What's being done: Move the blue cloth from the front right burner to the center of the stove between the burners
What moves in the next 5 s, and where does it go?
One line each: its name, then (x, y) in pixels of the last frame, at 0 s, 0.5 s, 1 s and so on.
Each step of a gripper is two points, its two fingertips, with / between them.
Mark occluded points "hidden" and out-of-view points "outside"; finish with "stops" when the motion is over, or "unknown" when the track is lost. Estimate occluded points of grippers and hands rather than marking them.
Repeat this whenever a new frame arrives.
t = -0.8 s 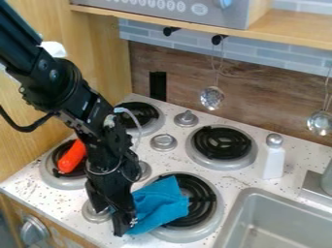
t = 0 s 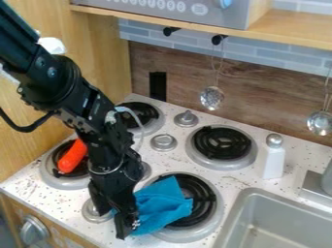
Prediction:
blue cloth: (153, 207) (155, 212) (157, 217) (157, 218) (157, 221) (155, 222) (153, 217) (146, 202) (144, 189) (149, 176) (159, 164)
black robot gripper: (121, 239)/(102, 215) (135, 218)/(115, 196) (148, 198)/(127, 178) (160, 215)/(141, 193) (163, 232)/(146, 207) (160, 233)/(151, 219) (159, 223)/(153, 214) (152, 200)/(148, 193) (150, 186)/(146, 180) (153, 173)/(149, 168) (158, 163)/(154, 158)

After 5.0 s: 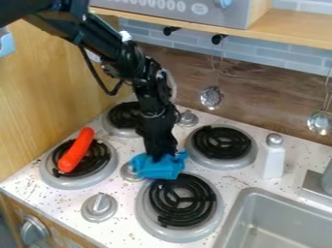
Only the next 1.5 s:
blue cloth: (159, 164) (157, 162) (149, 154) (147, 159)
black robot gripper: (158, 163)/(154, 158) (157, 157)/(150, 152) (149, 142)/(137, 132) (149, 137)/(129, 124)

